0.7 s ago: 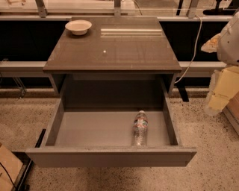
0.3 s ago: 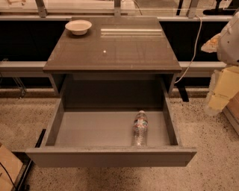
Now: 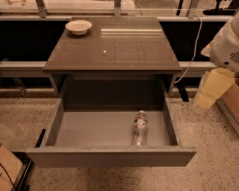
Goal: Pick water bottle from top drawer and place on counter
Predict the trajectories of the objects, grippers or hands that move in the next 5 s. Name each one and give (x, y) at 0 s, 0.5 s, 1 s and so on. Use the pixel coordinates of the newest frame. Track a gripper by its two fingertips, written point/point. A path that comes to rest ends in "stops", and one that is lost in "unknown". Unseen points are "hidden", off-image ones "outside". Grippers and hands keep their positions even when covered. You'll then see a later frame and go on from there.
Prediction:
clear plastic water bottle: (140, 131) (140, 131) (140, 131) (140, 131) (140, 131) (140, 131) (140, 131) (140, 131) (141, 131) (142, 130) (146, 130)
robot gripper with yellow fingers: (197, 111)/(202, 53) (187, 110)/(201, 59) (169, 114)/(188, 71) (146, 121)/(169, 85) (137, 122)/(162, 89) (131, 123)/(159, 94) (122, 126)/(156, 108) (119, 131)/(155, 121) (123, 135)/(155, 127) (130, 137)/(155, 129) (136, 135)/(153, 129)

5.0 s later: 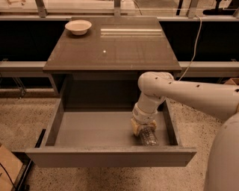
clear plastic water bottle: (146, 130) (146, 126) (147, 123) (163, 92) (170, 70) (170, 57) (157, 46) (146, 38) (141, 39) (134, 39) (127, 40)
robot gripper with yellow fingers: (136, 135)/(153, 129) (137, 130)/(154, 124) (137, 126)/(154, 118) (151, 98)/(165, 88) (158, 76)/(170, 66) (157, 62)/(170, 53) (146, 53)/(158, 44) (136, 46)/(147, 37) (131, 47)/(142, 38) (126, 47)/(135, 38) (120, 47)/(129, 37)

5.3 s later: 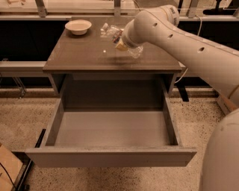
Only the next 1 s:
clear plastic water bottle: (123, 41) (120, 44) (122, 50)
robot gripper with yellow fingers: (117, 48)/(125, 38) (113, 51)/(122, 39) (111, 57)/(122, 40)

